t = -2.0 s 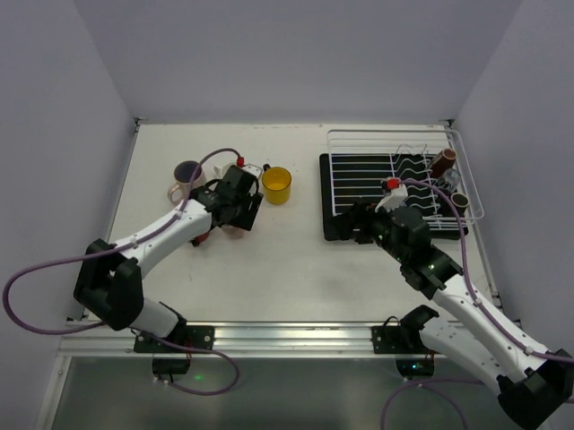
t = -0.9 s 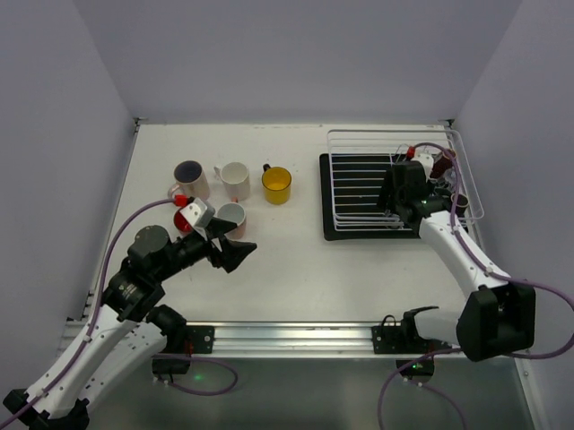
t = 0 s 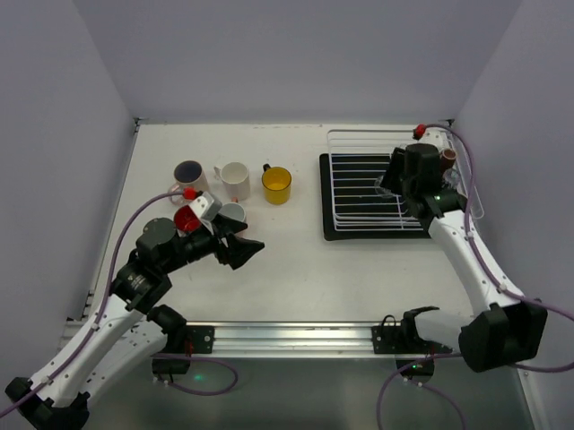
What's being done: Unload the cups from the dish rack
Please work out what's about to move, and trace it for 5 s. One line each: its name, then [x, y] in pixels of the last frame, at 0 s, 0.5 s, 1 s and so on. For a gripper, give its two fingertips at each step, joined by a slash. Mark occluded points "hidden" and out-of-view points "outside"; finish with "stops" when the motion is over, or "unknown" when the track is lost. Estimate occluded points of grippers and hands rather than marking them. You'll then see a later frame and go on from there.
clear glass tumbler: [387, 185] [341, 193] [302, 225] [289, 215] [280, 201] hidden hidden hidden [269, 222] stops
robot's left gripper: [247, 225]/[263, 243] [278, 220]/[283, 230] [289, 224]/[291, 229] [292, 224]/[292, 224] [275, 213]/[276, 213] [276, 225]/[277, 226] [271, 224]/[281, 229] [264, 187]/[291, 199] [224, 222]/[249, 241] [224, 225]/[248, 246] [228, 226]/[251, 246]
robot's right gripper: [387, 175]/[404, 180] [338, 198]/[346, 196] [306, 223]/[310, 218] [298, 226]/[307, 217] [327, 216]/[350, 211] [336, 219]/[362, 215] [342, 221]/[369, 217] [369, 195]/[395, 200] [415, 152]/[436, 164] [438, 146]/[458, 157] [437, 147]/[458, 157]

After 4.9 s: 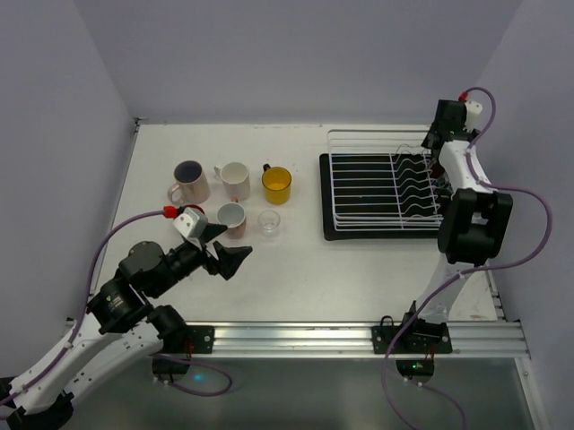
brown striped mug: [442, 162] [442, 162] [442, 162] [440, 160] [424, 157] [387, 167] [338, 198] [314, 203] [270, 225] hidden [213, 271]
robot's left gripper: [228, 226]/[251, 246] [228, 225]/[252, 244] [224, 222]/[249, 240] [222, 220]/[248, 235] [228, 217]/[253, 233] [276, 211]/[290, 221] [312, 211]/[319, 216] [319, 213]/[319, 213] [272, 234]/[273, 235] [220, 274]/[222, 274] [219, 277]/[227, 279]
robot's right gripper: [437, 147]/[458, 157] [437, 148]/[457, 158] [438, 149]/[454, 157] [438, 144]/[455, 152] [437, 138]/[454, 148] [395, 158]/[406, 168] [345, 189]/[350, 191] [324, 197]/[327, 199] [315, 211]/[327, 211] [322, 214]/[339, 212] [326, 216]/[344, 212]

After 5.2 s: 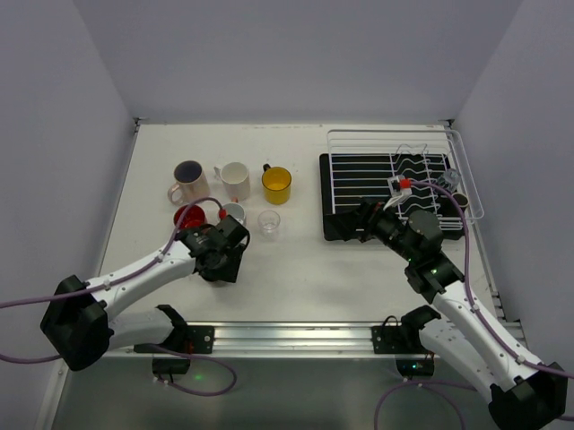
clear glass tumbler: [448, 180] hidden hidden hidden hidden hidden [436, 159] [380, 185] [334, 219] [314, 221] hidden
robot's left gripper: [215, 275]/[231, 279] [226, 228]/[250, 235] [235, 225]/[255, 242] [235, 226]/[253, 247] [238, 227]/[256, 248] [238, 226]/[257, 246] [237, 223]/[256, 239] [260, 218]/[276, 231] [310, 226]/[317, 232] [321, 232]/[321, 233] [285, 209]/[287, 210]
robot's right gripper: [326, 216]/[345, 212] [355, 200]/[375, 204] [425, 176]/[445, 189] [441, 171]/[464, 184] [442, 167]/[464, 178] [445, 171]/[461, 178] [456, 140]/[472, 151] [374, 169]/[387, 173] [332, 218]/[336, 215] [317, 225]/[319, 223] [319, 224]/[333, 217]

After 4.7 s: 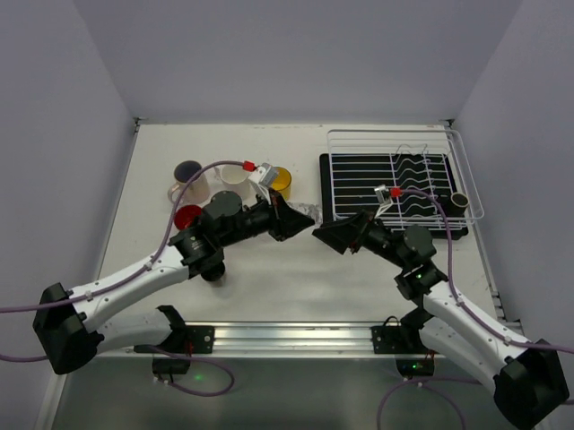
clear glass tumbler: [305, 213] hidden hidden hidden hidden [265, 218] stops
robot's left gripper: [311, 218]/[313, 219] [270, 222]/[273, 223] [267, 216]/[269, 217] [270, 220]/[273, 221] [270, 220]/[275, 223] [265, 208]/[282, 216] [237, 206]/[258, 226] [239, 234]/[257, 255] [239, 237]/[255, 260] [242, 237]/[258, 259] [243, 234]/[261, 254]
robot's right gripper: [314, 230]/[321, 225] [326, 224]/[345, 218] [329, 224]/[350, 219] [328, 225]/[350, 219] [329, 223]/[352, 219] [337, 221]/[362, 220] [407, 190]/[437, 207] [440, 192]/[465, 210] [448, 192]/[472, 207] [448, 195]/[465, 205] [453, 178]/[471, 190]

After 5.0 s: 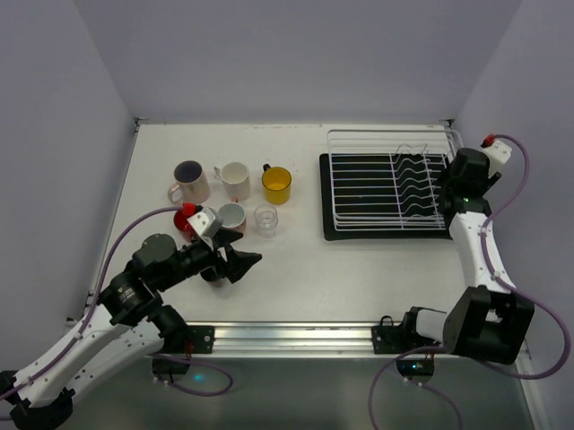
dark olive mug: hidden [393, 169] [317, 214] [309, 227] [311, 225] [301, 228] [281, 233] [255, 252] [249, 264] [253, 265] [254, 265]
robot's left gripper: [243, 234]/[261, 254] [256, 233]/[272, 248] [294, 240]/[300, 244] [301, 234]/[305, 237] [286, 231]/[294, 236] [297, 234]/[305, 239] [296, 234]/[297, 235] [254, 260]/[256, 261] [259, 273]/[260, 274] [254, 269]/[264, 276] [254, 228]/[284, 246]
robot's right gripper: [455, 175]/[472, 187] [399, 164]/[415, 172] [324, 208]/[332, 209] [315, 223]/[320, 223] [318, 219]/[324, 219] [308, 225]/[313, 225] [305, 227]/[313, 226] [323, 227]/[342, 224] [323, 230]/[343, 226] [328, 228]/[348, 224] [347, 221]/[369, 217]

